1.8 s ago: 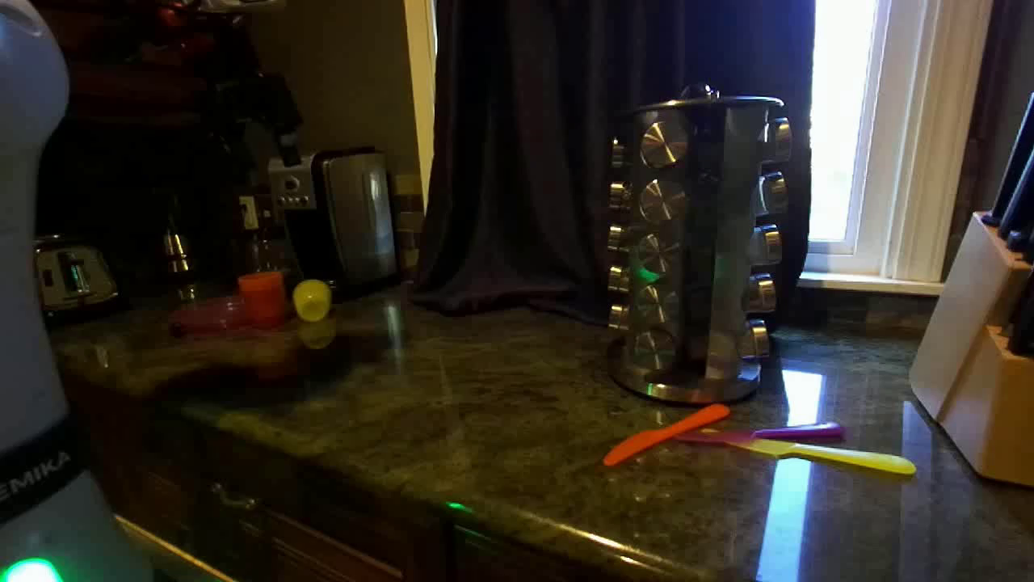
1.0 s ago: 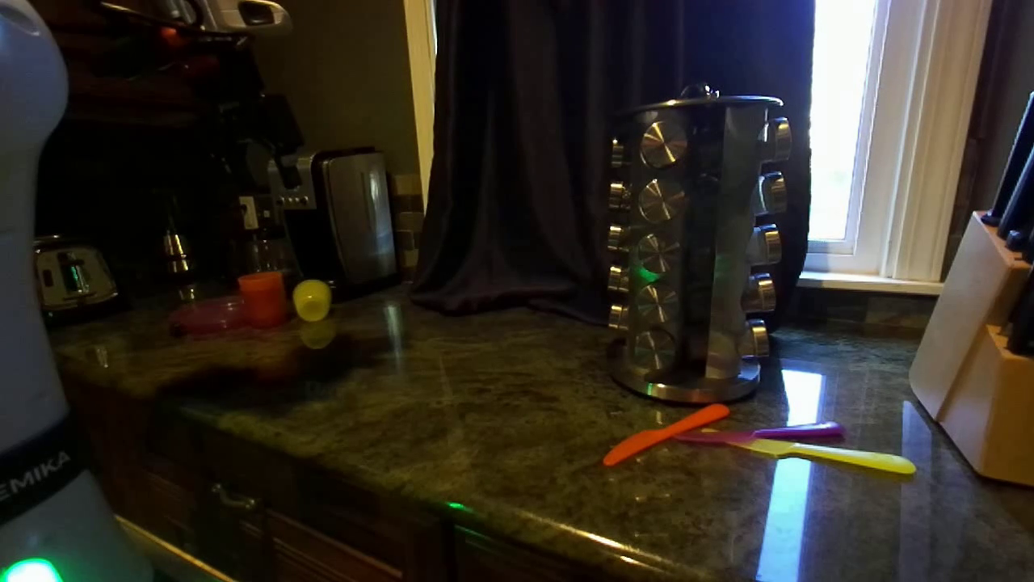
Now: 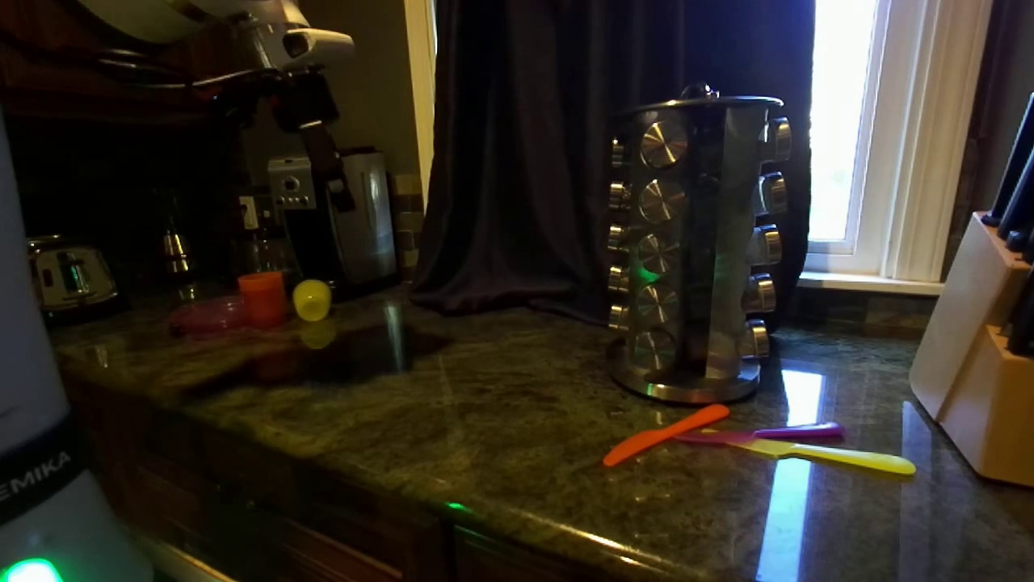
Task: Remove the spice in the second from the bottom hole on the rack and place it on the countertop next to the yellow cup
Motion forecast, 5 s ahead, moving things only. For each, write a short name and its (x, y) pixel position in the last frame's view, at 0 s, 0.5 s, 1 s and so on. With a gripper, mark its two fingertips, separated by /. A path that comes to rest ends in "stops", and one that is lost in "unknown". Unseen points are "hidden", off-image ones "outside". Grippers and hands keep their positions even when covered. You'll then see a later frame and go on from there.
gripper: (349, 209)/(350, 209) (384, 241)/(405, 238) (434, 256)/(469, 248) (487, 262)/(525, 255) (493, 270)/(528, 263) (522, 275)/(548, 262) (570, 284)/(579, 267) (593, 286)/(596, 268) (599, 286)/(601, 269) (600, 286)/(602, 269) (616, 281)/(612, 266)

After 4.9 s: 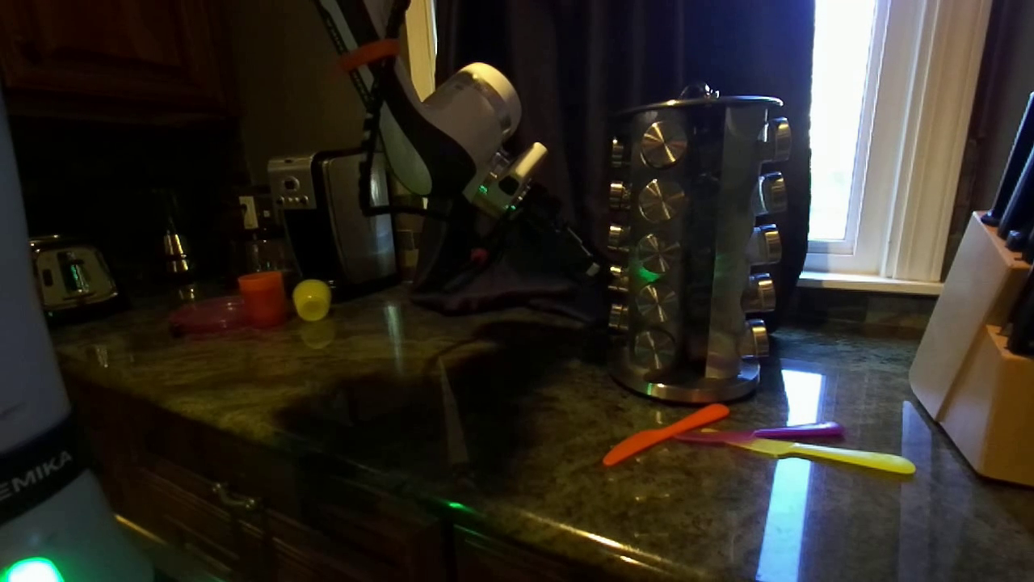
glass spice jar with silver lid: (637, 280) (637, 280) (636, 281) (635, 283) (635, 283) (632, 283) (625, 283) (621, 280) (615, 278) (612, 277) (606, 279)
steel revolving spice rack: (693, 247) (693, 247) (694, 247) (695, 247) (695, 247) (691, 247) (683, 247) (677, 247) stops
gripper: (614, 281)/(610, 266) (620, 286)/(615, 271) (628, 291)/(626, 280) (629, 290)/(628, 281) (628, 290)/(627, 282) (623, 292)/(624, 284) (613, 292)/(616, 284) (608, 292)/(613, 282) (604, 291)/(611, 281) (597, 290)/(597, 281) (597, 290)/(595, 282)

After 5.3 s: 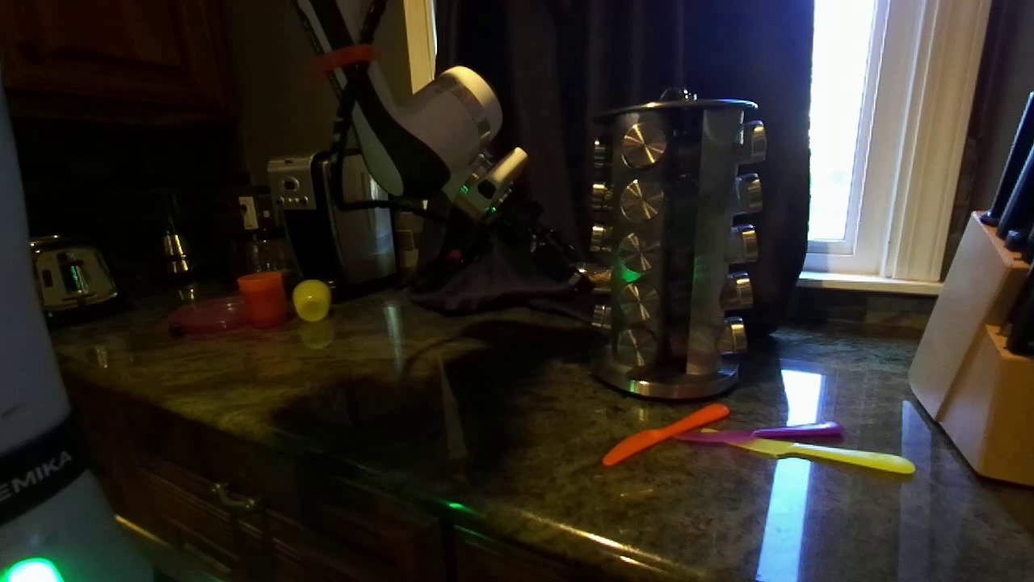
glass spice jar with silver lid: (604, 280) (594, 278) (578, 276) (557, 279) (526, 281) (486, 280) (445, 279) (418, 268) (412, 263) (412, 265) (391, 265)
gripper: (595, 290)/(596, 281) (585, 290)/(590, 280) (567, 285)/(572, 277) (551, 283)/(557, 274) (509, 291)/(514, 283) (467, 285)/(472, 278) (441, 255)/(446, 250) (415, 246)/(421, 241) (409, 249)/(415, 243) (409, 249)/(415, 243) (389, 252)/(395, 247)

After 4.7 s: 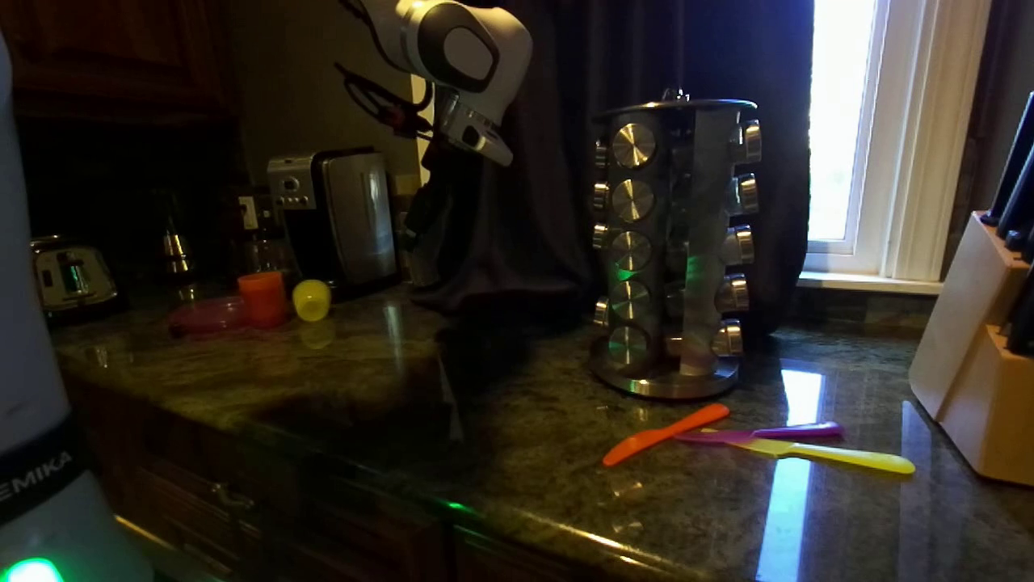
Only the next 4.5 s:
glass spice jar with silver lid: (410, 265) (374, 265) (353, 274) (335, 284) (338, 299) (340, 309) stops
gripper: (406, 250)/(413, 245) (367, 251)/(372, 247) (336, 257)/(338, 253) (326, 271)/(327, 266) (333, 288)/(333, 283) (335, 299)/(334, 294) (337, 303)/(336, 298) (337, 304)/(335, 299) (346, 296)/(340, 288) (395, 264)/(385, 262)

